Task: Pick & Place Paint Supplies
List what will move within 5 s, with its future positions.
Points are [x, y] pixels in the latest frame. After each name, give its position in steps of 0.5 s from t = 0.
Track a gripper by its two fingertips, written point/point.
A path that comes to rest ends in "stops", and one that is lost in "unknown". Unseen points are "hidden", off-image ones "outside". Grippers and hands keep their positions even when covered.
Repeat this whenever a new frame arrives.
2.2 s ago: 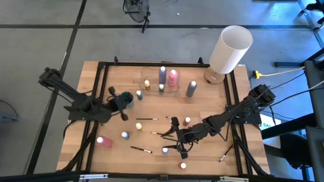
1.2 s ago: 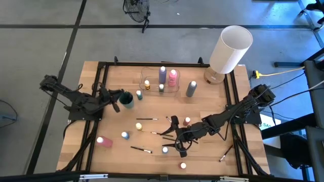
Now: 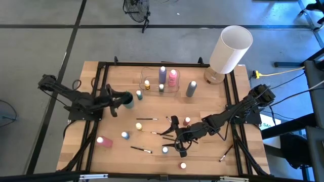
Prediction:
robot's left gripper: [128, 94]/[129, 98] [128, 98]/[128, 102] [128, 105]/[127, 111] [127, 104]/[126, 111] [128, 101]/[127, 110] [127, 101]/[124, 111] [123, 115]/[121, 125] [107, 126]/[106, 136] [106, 131]/[104, 140] [104, 131]/[102, 141] [102, 133]/[101, 142]

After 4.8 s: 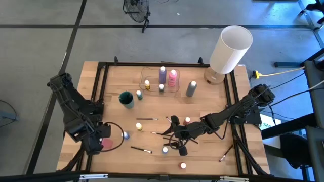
large rose-red paint bottle: [105, 142] [105, 142] [105, 142] [105, 142] [105, 142] [105, 142] [105, 142] [105, 142] [108, 136] [118, 134] [117, 134]
robot's left gripper: [102, 132]/[102, 142] [102, 134]/[102, 143] [101, 133]/[101, 142] [101, 133]/[101, 142] [102, 134]/[102, 143] [100, 135]/[100, 143] [102, 136]/[102, 141] [101, 136]/[101, 140] [105, 131]/[104, 136] [112, 129]/[111, 134] [112, 129]/[111, 134]

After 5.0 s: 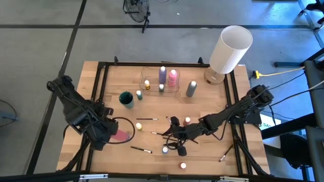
large rose-red paint bottle: [117, 134] [124, 129] [131, 122] [137, 104] [139, 84] [144, 74] [150, 71] [148, 72] [148, 72] [147, 74] [146, 76]
robot's left gripper: [112, 129]/[111, 134] [115, 128]/[113, 133] [124, 115]/[122, 120] [130, 99]/[129, 103] [131, 74]/[130, 78] [144, 66]/[144, 70] [147, 67]/[146, 71] [144, 67]/[144, 72] [145, 67]/[144, 71] [143, 68]/[143, 72] [143, 71]/[143, 75]
robot's right gripper: [163, 145]/[162, 136] [163, 146]/[161, 137] [164, 152]/[162, 143] [163, 162]/[160, 152] [169, 169]/[166, 159] stops

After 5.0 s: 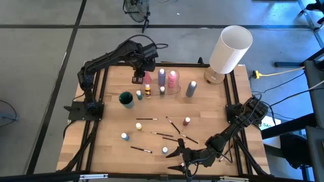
robot's left gripper: [143, 71]/[143, 75] [145, 75]/[144, 79] [145, 76]/[145, 80] [146, 78]/[145, 82] [146, 74]/[145, 78] [145, 67]/[144, 71] [146, 66]/[146, 70] [147, 67]/[146, 71] stops

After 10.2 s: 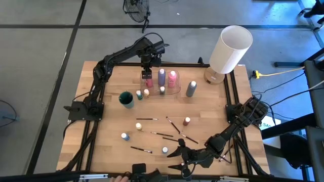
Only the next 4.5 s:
robot's left gripper: [147, 69]/[147, 75] [147, 69]/[147, 75] [146, 69]/[147, 76] [146, 67]/[146, 75] [147, 68]/[147, 77] [147, 68]/[147, 77] [146, 66]/[146, 75] [142, 61]/[143, 72] [134, 67]/[135, 79] [124, 82]/[124, 95]
robot's right gripper: [168, 167]/[167, 157] [168, 167]/[167, 157] [168, 167]/[167, 157] [168, 167]/[167, 157] [168, 167]/[167, 157] [168, 167]/[167, 157] [168, 167]/[167, 157] [168, 167]/[167, 157] [167, 165]/[166, 155] [176, 156]/[175, 146]

